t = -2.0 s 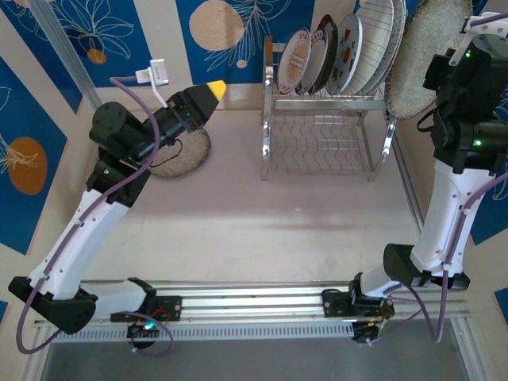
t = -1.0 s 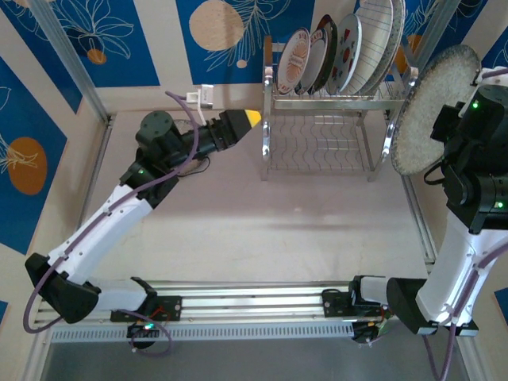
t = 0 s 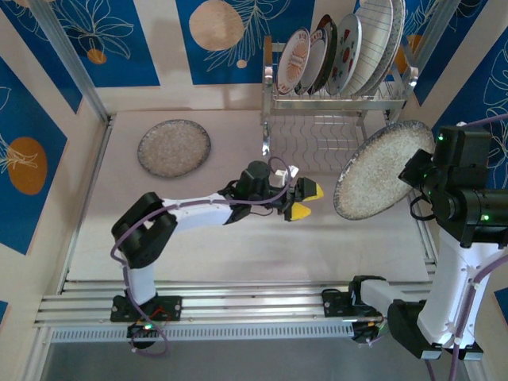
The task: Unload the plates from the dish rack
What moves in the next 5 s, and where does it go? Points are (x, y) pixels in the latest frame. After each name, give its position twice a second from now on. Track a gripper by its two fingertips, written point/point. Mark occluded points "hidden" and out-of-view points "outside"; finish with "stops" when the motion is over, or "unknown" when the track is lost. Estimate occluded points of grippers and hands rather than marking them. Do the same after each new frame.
grey speckled plate: (384, 170) (360, 172) (350, 167) (338, 166) (314, 167) (281, 164) (243, 157) (209, 147) (195, 139) (180, 137) (176, 140)
robot's left gripper: (311, 211)/(322, 196) (324, 201)/(330, 187) (317, 181)/(318, 176) (304, 178)/(304, 175) (280, 175)/(281, 173) (250, 171)/(251, 169) (217, 170)/(217, 168) (185, 170)/(184, 167) (177, 158)/(177, 155) (160, 153)/(159, 150) (148, 148)/(147, 146)
robot's right gripper: (422, 165)/(425, 166) (399, 168)/(401, 170) (391, 171)/(392, 173) (378, 170)/(379, 172) (352, 167)/(356, 177) (317, 163)/(325, 175) (278, 151)/(290, 160) (238, 132)/(252, 141) (237, 133)/(253, 140) (240, 122)/(254, 127) (244, 150)/(258, 145)

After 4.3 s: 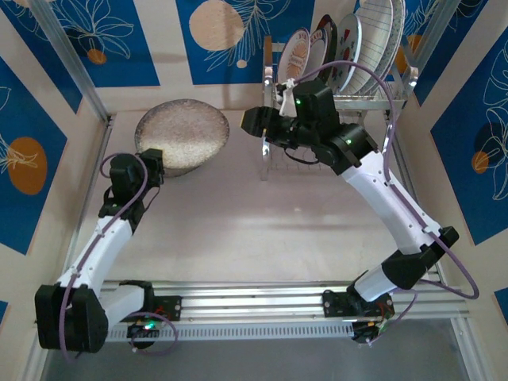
grey speckled plate: (182, 135) (178, 139) (174, 143) (170, 146) (170, 148) (169, 149) (171, 147) (172, 146) stops
robot's left gripper: (162, 153)/(162, 150) (150, 146)/(150, 143) (149, 157)/(149, 154) (153, 163)/(153, 161) (153, 164)/(153, 162) (152, 163)/(152, 161) (154, 161)/(154, 159) (154, 158)/(154, 151) (155, 164)/(157, 151) (153, 169)/(157, 153) (151, 172)/(157, 155)
robot's right gripper: (242, 122)/(257, 127) (243, 136)/(256, 138) (257, 145)/(272, 136) (267, 150)/(284, 139) stops

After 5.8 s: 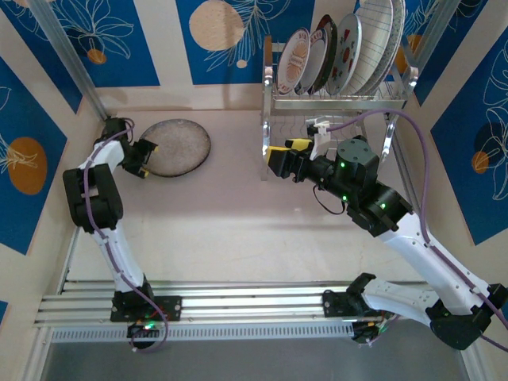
robot's left gripper: (148, 170)/(155, 152) (148, 170)/(156, 152) (143, 173)/(154, 151) (156, 144)/(170, 120) (213, 119)/(231, 108) (216, 114)/(232, 111) stops
robot's right gripper: (269, 149)/(287, 143) (269, 149)/(287, 143) (276, 140)/(295, 133) (361, 81)/(389, 84) (387, 86)/(400, 91) (378, 95)/(389, 95) (376, 90)/(386, 88) (375, 89)/(385, 86) (373, 89)/(384, 84) (376, 86)/(386, 82) (377, 81)/(387, 79)

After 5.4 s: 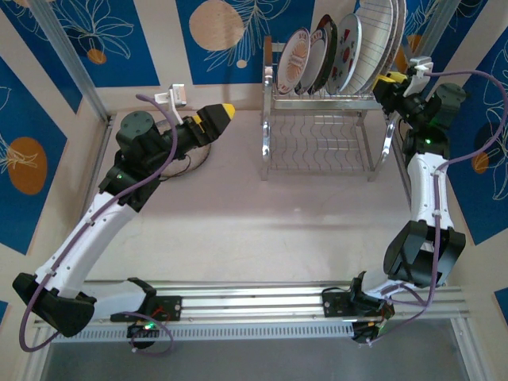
multicolored patterned plate: (385, 47) (384, 44) (383, 42) (385, 40) (391, 36) (400, 32) (409, 35) (420, 43) (426, 57) (430, 74) (426, 102)
robot's left gripper: (220, 115)/(233, 108) (220, 114)/(233, 108) (220, 113)/(232, 106) (220, 111)/(232, 104) (230, 108)/(242, 102) (230, 85)/(241, 86) (238, 90)/(250, 91) (249, 93)/(260, 94) (263, 98)/(274, 98) (296, 127)/(308, 126) (325, 160)/(338, 157)
robot's right gripper: (377, 76)/(384, 74) (379, 71)/(383, 71) (381, 69)/(383, 70) (385, 69)/(386, 69) (393, 66)/(394, 66) (404, 63)/(405, 63) (415, 64)/(415, 64) (434, 76)/(434, 76) (439, 88)/(440, 88) (445, 108)/(445, 108) (445, 132)/(445, 132)

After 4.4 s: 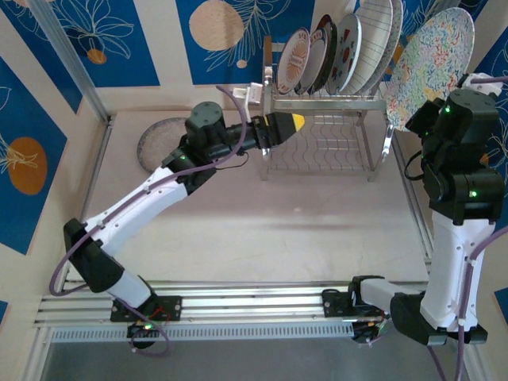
multicolored patterned plate: (430, 69) (430, 95) (410, 130) (385, 148) (368, 157) (347, 160) (317, 155) (285, 147) (249, 139) (209, 133) (184, 135)
robot's left gripper: (291, 123)/(303, 121) (321, 155)/(335, 152) (336, 169)/(348, 163) (339, 168)/(348, 160) (335, 172)/(339, 167) (314, 163)/(314, 162) (298, 161)/(298, 160) (262, 150)/(262, 149) (218, 147)/(218, 146) (180, 144)/(180, 143) (158, 152)/(158, 151)
robot's right gripper: (444, 103)/(444, 104) (446, 128)/(446, 128) (430, 159)/(431, 159) (405, 174)/(406, 175) (391, 183)/(392, 183) (368, 193)/(369, 193) (351, 186)/(357, 200) (339, 172)/(347, 186) (311, 164)/(320, 172) (266, 165)/(278, 157) (240, 170)/(253, 152)

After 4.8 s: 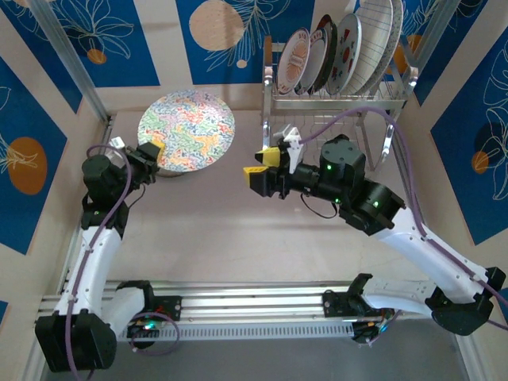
multicolored patterned plate: (187, 131) (179, 141) (171, 151) (166, 150) (168, 149) (170, 149) stops
robot's left gripper: (162, 146)/(162, 145) (156, 163)/(156, 161) (153, 164)/(153, 163) (150, 161)/(150, 160) (152, 158)/(152, 157) (154, 159)/(154, 157) (153, 158)/(153, 157) (153, 159)/(154, 151) (152, 161)/(154, 149) (150, 164)/(155, 149) (150, 168)/(156, 152)
robot's right gripper: (245, 170)/(257, 156) (237, 159)/(253, 140) (222, 145)/(247, 120) (221, 150)/(247, 124) (221, 149)/(248, 124) (222, 149)/(248, 125) (222, 151)/(249, 127) (223, 152)/(249, 129) stops

